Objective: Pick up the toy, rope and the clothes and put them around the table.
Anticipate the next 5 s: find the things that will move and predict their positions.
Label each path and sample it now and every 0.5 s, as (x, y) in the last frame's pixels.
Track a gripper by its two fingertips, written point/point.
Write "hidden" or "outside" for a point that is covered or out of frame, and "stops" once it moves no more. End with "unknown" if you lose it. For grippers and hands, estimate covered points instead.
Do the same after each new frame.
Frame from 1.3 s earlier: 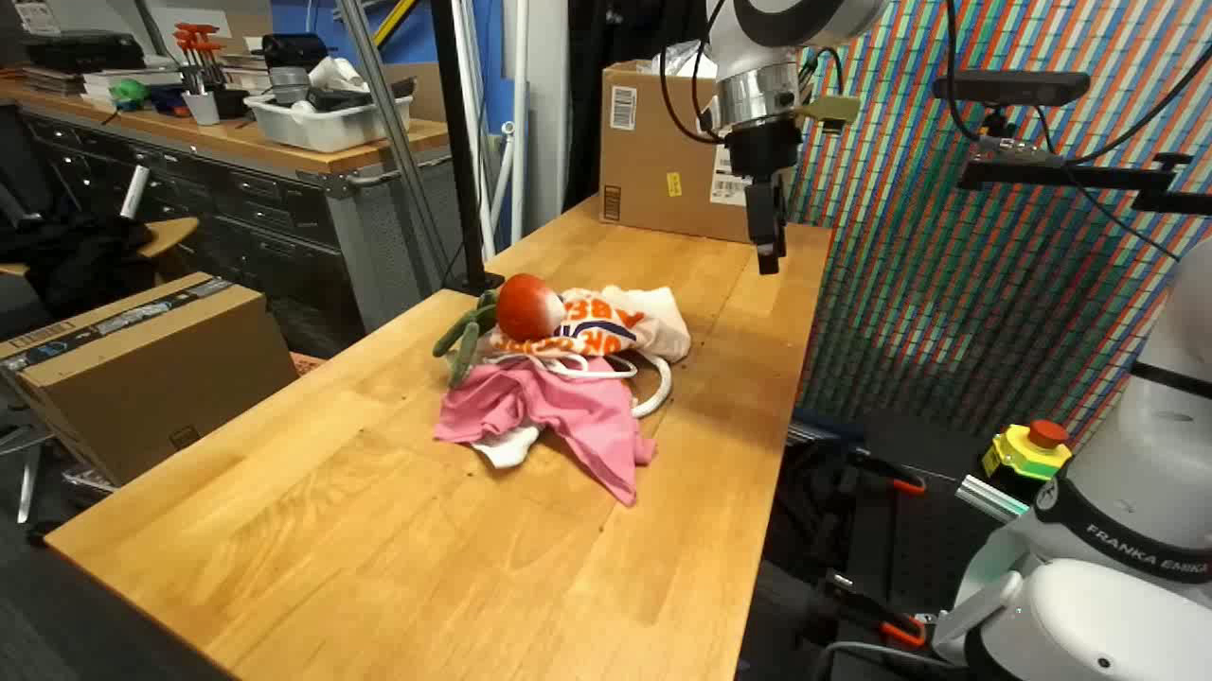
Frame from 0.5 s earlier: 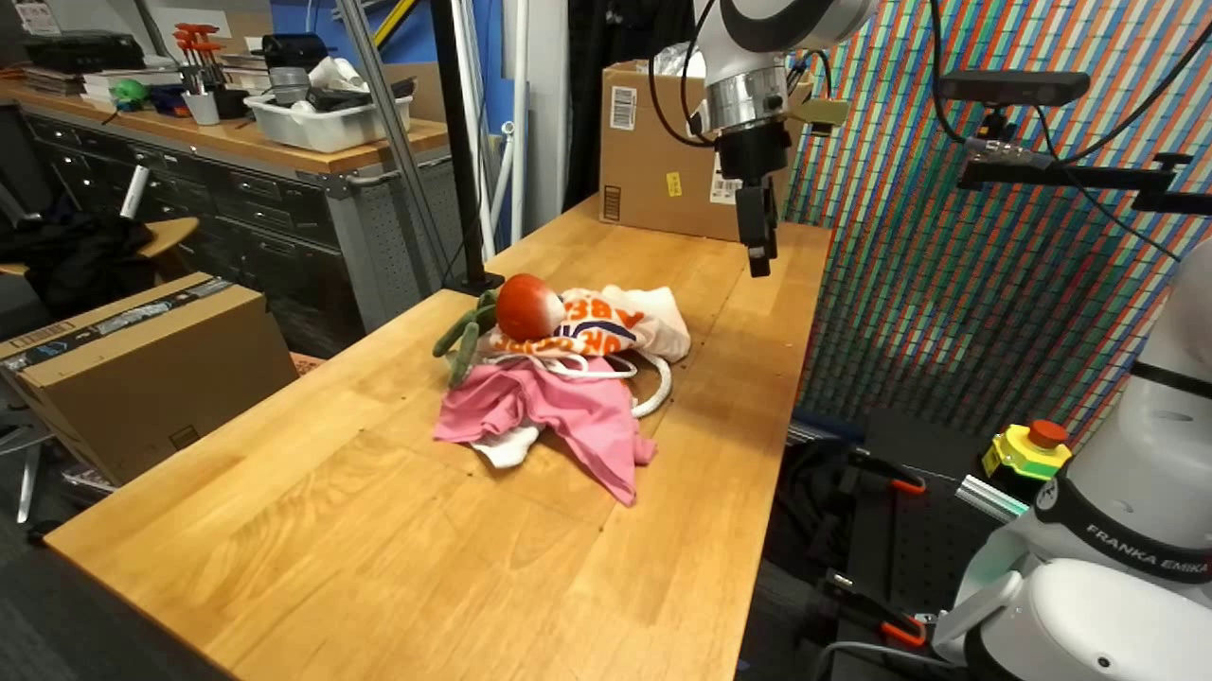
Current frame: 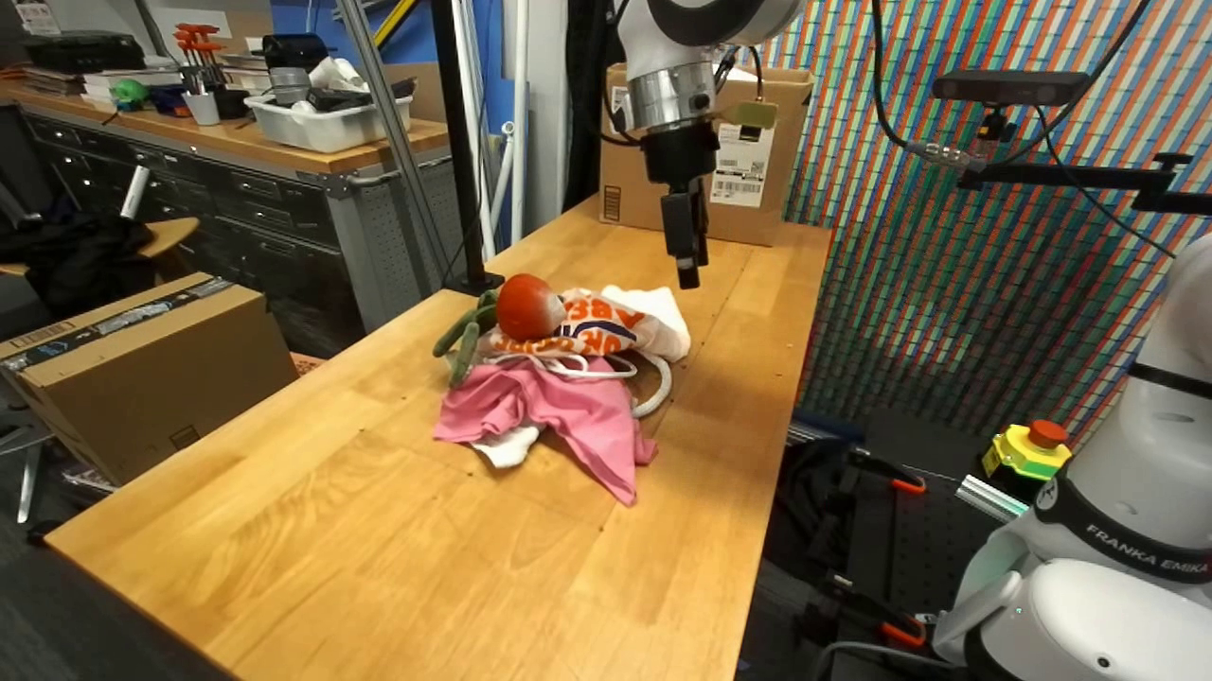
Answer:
red plush radish toy: (515, 316) (512, 318) (509, 321) (505, 324) (509, 316) (524, 271) (557, 212) (600, 182) (629, 176) (651, 174) (650, 216)
gripper: (699, 264)/(691, 286) (606, 275)/(588, 303) (543, 294)/(517, 323) (519, 308)/(498, 330) (522, 308)/(515, 316) (534, 262)/(528, 267) (567, 197)/(560, 200) (618, 168)/(609, 170) (656, 156)/(647, 158) (662, 168)/(652, 167) (674, 176)/(638, 173)

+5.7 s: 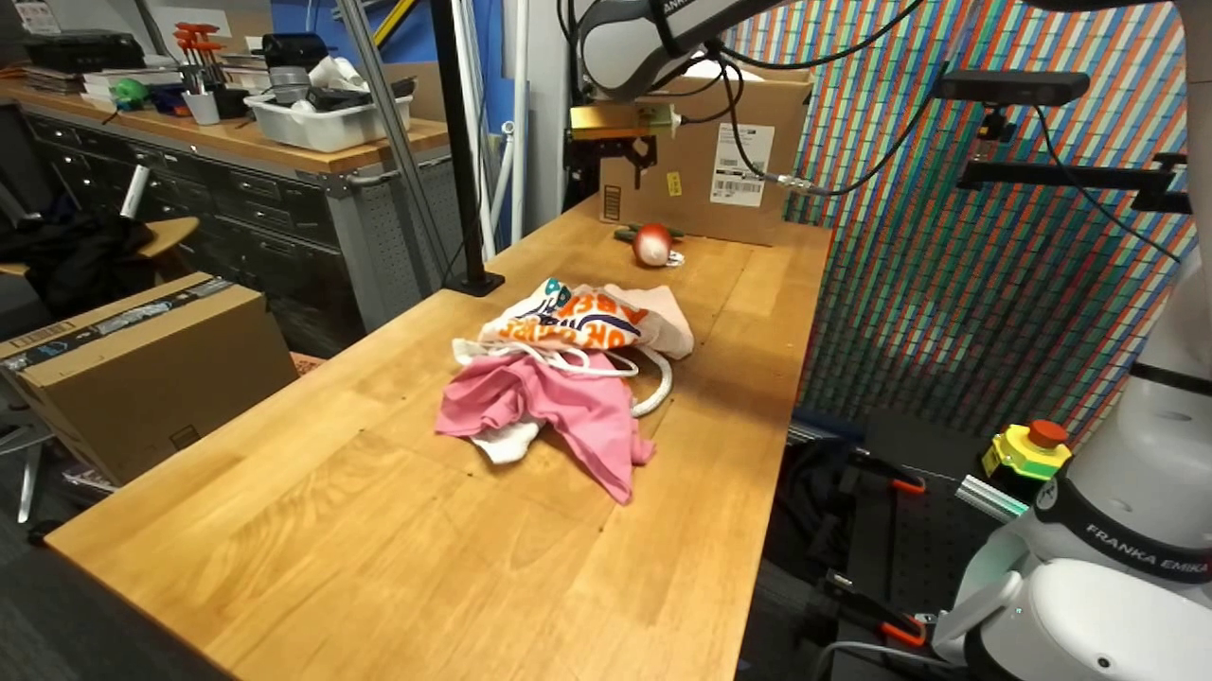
peach printed shirt: (597, 318) (597, 318) (597, 319) (597, 320) (601, 320) (602, 319) (598, 318) (577, 284) (555, 245) (537, 215) (498, 199)
gripper: (634, 184)/(584, 188) (596, 227)/(543, 243) (582, 275)/(540, 304) (583, 295)/(553, 328) (587, 304)/(564, 331) (588, 313)/(582, 321) (579, 293)/(577, 297) (561, 230)/(558, 233) (543, 149)/(539, 151) (524, 107)/(520, 109) (489, 65)/(484, 66)

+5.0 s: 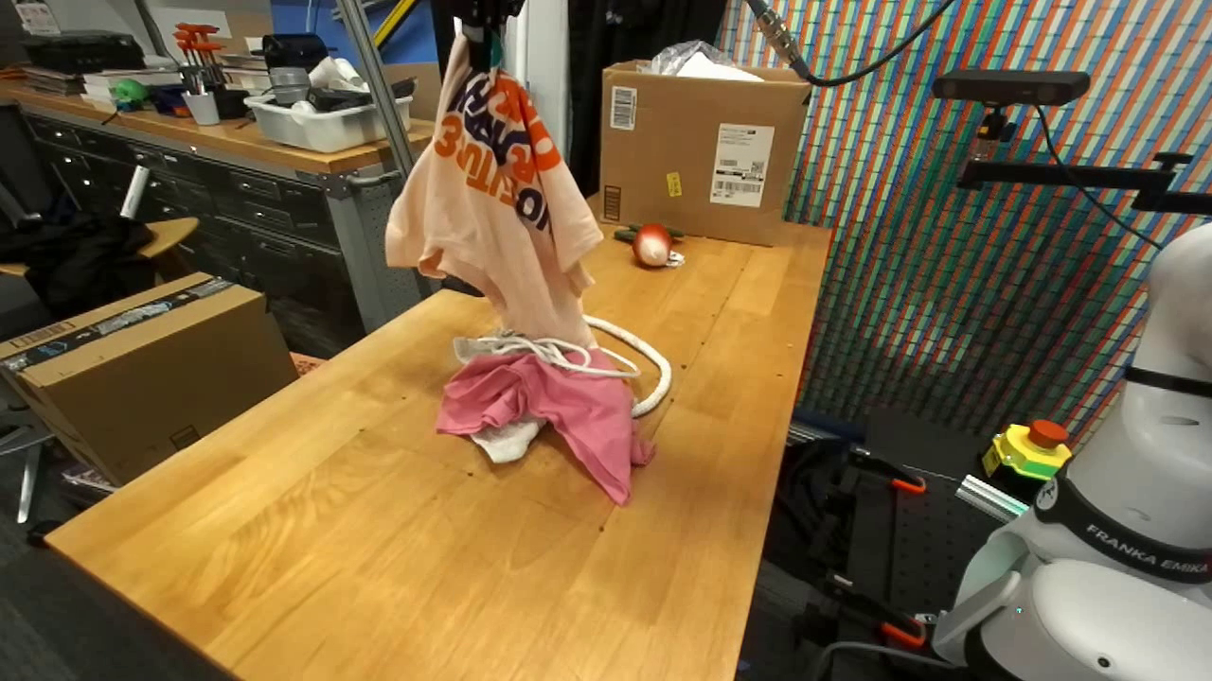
peach printed shirt: (498, 199) (461, 232) (355, 307) (264, 367) (199, 415) (211, 459) (223, 473) stops
gripper: (489, 65)/(484, 66) (439, 99)/(434, 101) (325, 165)/(318, 169) (172, 208)/(161, 210) (111, 243)/(97, 244) (242, 291)/(174, 310) (356, 285)/(268, 328) (421, 303)/(358, 344) (472, 346)/(422, 386) (511, 357)/(466, 397) (541, 355)/(501, 395)

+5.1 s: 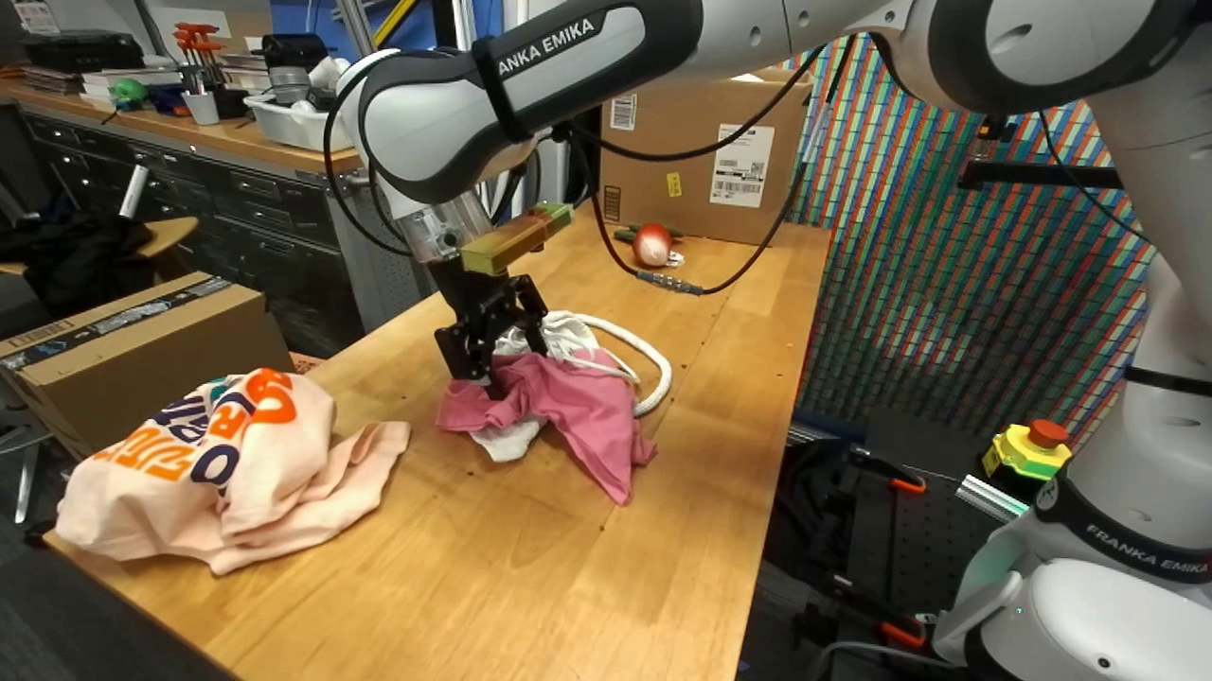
pink cloth: (557, 409) (566, 413) (558, 389) (526, 304) (496, 176) (551, 152) (607, 129) (610, 144) (614, 174) (622, 177) (600, 175)
thin white rope: (555, 348) (560, 350) (560, 338) (554, 314) (545, 303) (554, 314) (563, 326) stops
gripper: (543, 355)/(504, 395) (548, 375)/(531, 396) (538, 362)/(533, 368) (514, 246)/(507, 249) (499, 130)/(492, 128) (506, 14)/(496, 5) (616, 3)/outside (612, 102)/(604, 100) (622, 148)/(615, 147) (630, 144)/(623, 144) (607, 140)/(601, 139)

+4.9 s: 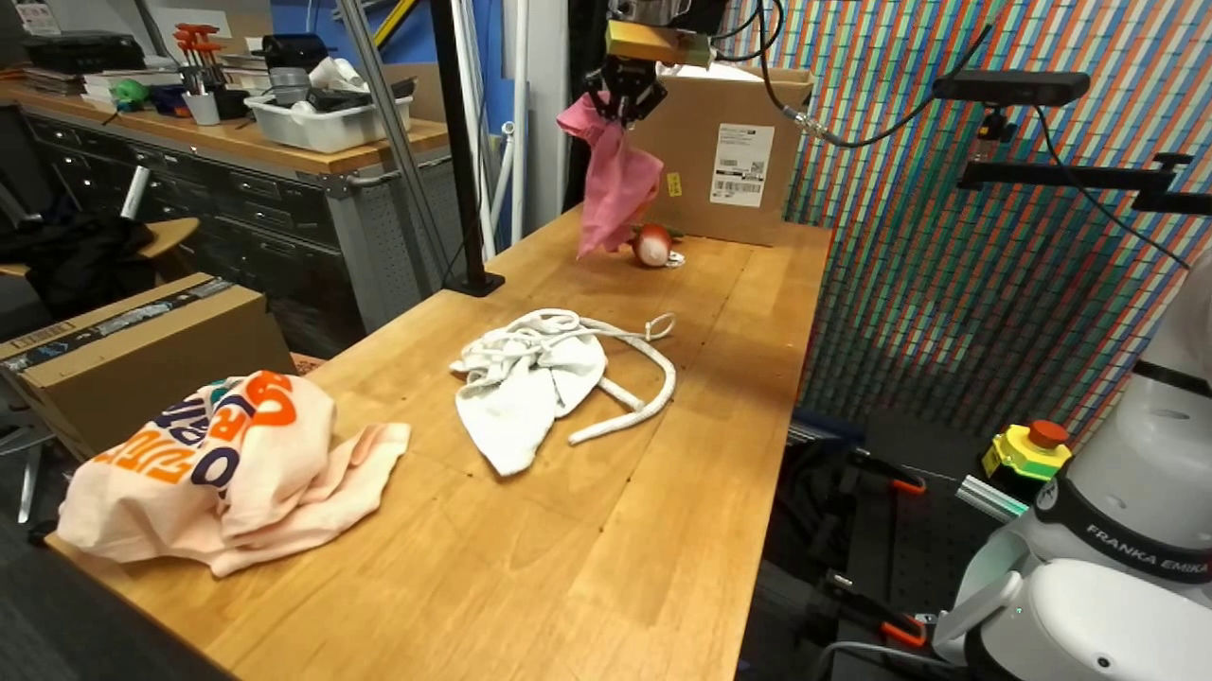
pink cloth: (612, 172) (569, 185) (546, 200) (525, 216) (527, 225) (536, 240) (545, 255) stops
gripper: (618, 139)/(611, 139) (583, 151)/(576, 149) (542, 172)/(535, 170) (534, 191)/(527, 189) (542, 191)/(535, 189) (559, 197)/(528, 189) (570, 197)/(521, 187) (568, 219)/(516, 225) (558, 288)/(511, 313) (564, 344)/(525, 380) (570, 349)/(531, 384)

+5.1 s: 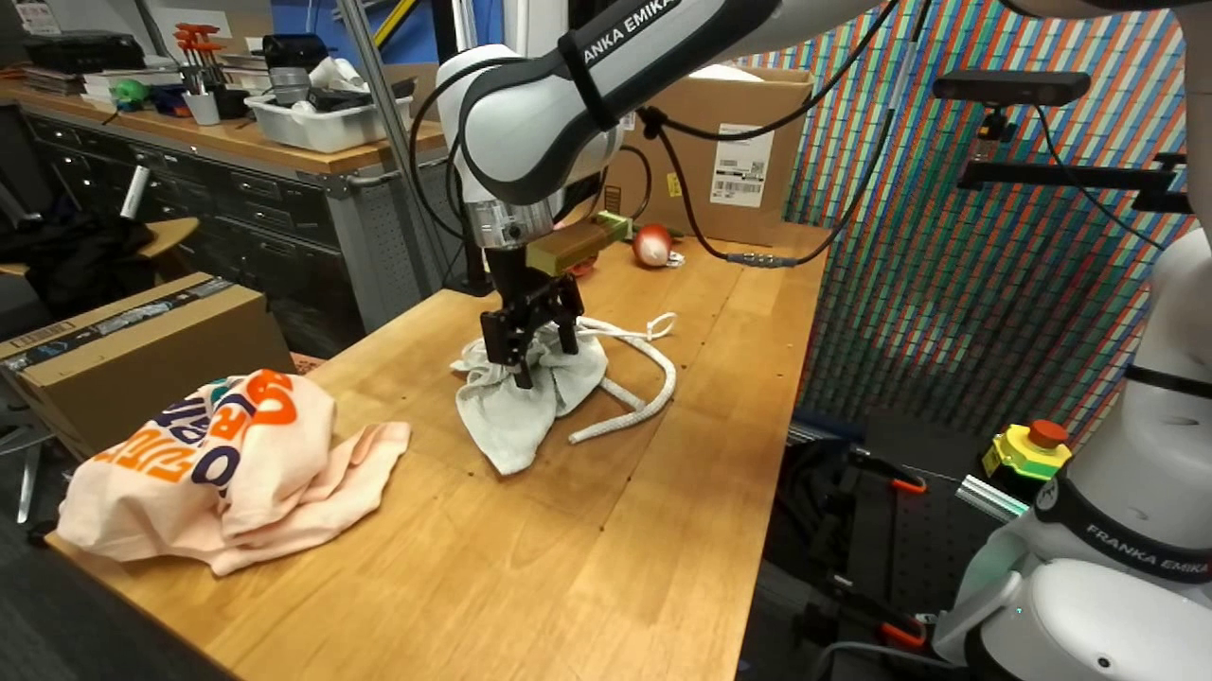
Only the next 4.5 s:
white cloth: (525, 386) (525, 386) (525, 386) (525, 386) (523, 388) (520, 386) (507, 348) (503, 297) (521, 260) (539, 223)
thin white rope: (566, 331) (566, 331) (566, 331) (566, 331) (565, 332) (564, 334) (554, 334) (541, 333) (536, 332) (531, 331)
gripper: (570, 351)/(530, 384) (564, 362)/(520, 392) (560, 390)/(516, 426) (558, 401)/(514, 438) (552, 404)/(515, 436) (541, 411)/(528, 422) (512, 345)/(507, 349) (490, 239)/(486, 241) (495, 161)/(489, 161) (531, 141)/(526, 141)

